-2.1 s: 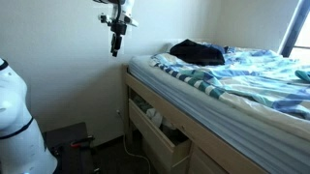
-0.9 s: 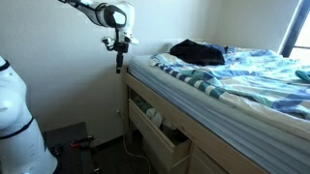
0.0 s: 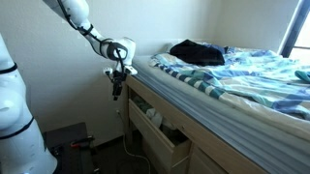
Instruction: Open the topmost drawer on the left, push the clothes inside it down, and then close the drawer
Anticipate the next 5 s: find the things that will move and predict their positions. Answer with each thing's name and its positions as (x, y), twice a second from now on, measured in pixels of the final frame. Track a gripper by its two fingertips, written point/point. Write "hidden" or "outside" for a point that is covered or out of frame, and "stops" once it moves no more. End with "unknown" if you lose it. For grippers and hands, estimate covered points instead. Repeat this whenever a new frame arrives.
gripper: (116, 100)/(114, 95) (115, 102)/(114, 99) (118, 103)/(118, 103) (125, 111)/(125, 111) (131, 109)/(131, 109) (132, 105)/(132, 105) (136, 103)/(136, 103) (136, 107)/(136, 107) (142, 109)/(141, 109) (146, 109)/(146, 109) (147, 111)/(147, 111)

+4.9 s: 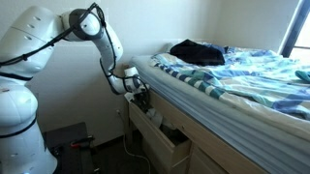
wooden drawer: (157, 134) (157, 134) (157, 134) (157, 134) (156, 135) (154, 136) (150, 139) (148, 140) stops
green garment: (143, 106) (143, 106) (143, 106) (143, 106) (143, 106) (141, 107) (137, 107) (134, 107) stops
white garment: (157, 118) (157, 118) (157, 118) (157, 118) (156, 119) (154, 120) (150, 122) (147, 124) stops
gripper: (147, 111)/(147, 111) (147, 111)/(147, 111) (145, 111)/(145, 111) (144, 111)/(144, 111) (144, 112)/(144, 112) (141, 114)/(141, 114) (134, 117)/(134, 117) (127, 116)/(127, 116) (124, 114)/(124, 114) (134, 111)/(134, 111) (133, 105)/(133, 105)

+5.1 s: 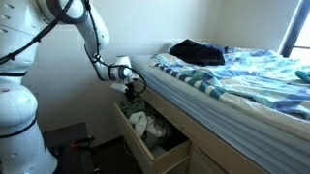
green garment: (133, 107) (133, 107) (133, 107) (133, 107) (133, 108) (134, 109) (135, 111) (136, 114) (139, 116) (141, 117) (141, 117)
white garment: (146, 124) (146, 124) (146, 124) (146, 124) (146, 124) (146, 125) (147, 127) (148, 129) (150, 131) stops
gripper: (133, 103)/(133, 103) (131, 93)/(131, 93) (133, 91)/(133, 91) (135, 96)/(135, 96) (136, 102)/(136, 102) (138, 108)/(138, 108) (138, 111)/(138, 111) (139, 115)/(139, 115) (141, 120)/(141, 120) (141, 123)/(140, 123) (140, 123)/(140, 123)

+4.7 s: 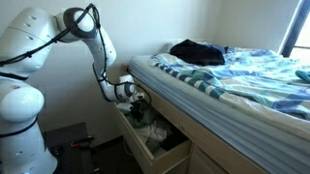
gripper: (140, 123)/(140, 123) (140, 122)/(140, 122) (140, 123)/(140, 123) (140, 126)/(140, 126) (140, 126)/(140, 126) (139, 123)/(139, 123) (137, 120)/(137, 120) (132, 116)/(131, 116) (126, 114)/(126, 114) (124, 111)/(124, 111) (125, 109)/(125, 109)

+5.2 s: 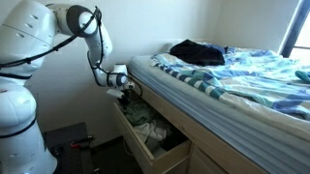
gripper: (125, 109)/(125, 109) (127, 108)/(127, 108) (130, 115)/(130, 115) (133, 117)/(133, 117) (133, 118)/(133, 118) (132, 116)/(131, 116) (131, 113)/(131, 113) (124, 112)/(124, 112) (123, 112)/(123, 112) (117, 111)/(117, 111) (117, 116)/(117, 116)

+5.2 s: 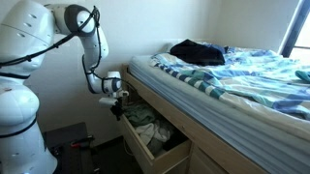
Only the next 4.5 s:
wooden drawer: (147, 141) (149, 140) (150, 139) (150, 139) (151, 139) (154, 137) (156, 135) (157, 134) (158, 134) (160, 132)
green garment: (139, 116) (143, 115) (144, 114) (145, 114) (146, 114) (148, 113) (151, 112) (152, 112) (153, 112) (156, 113)
white garment: (151, 132) (155, 131) (156, 130) (157, 130) (158, 130) (161, 128) (164, 127) (166, 126) (166, 126) hidden
gripper: (119, 120)/(119, 120) (124, 120)/(124, 120) (128, 124)/(128, 124) (127, 127)/(127, 127) (130, 126)/(130, 126) (134, 124)/(134, 124) (138, 122)/(138, 122) (140, 121)/(140, 121) stops

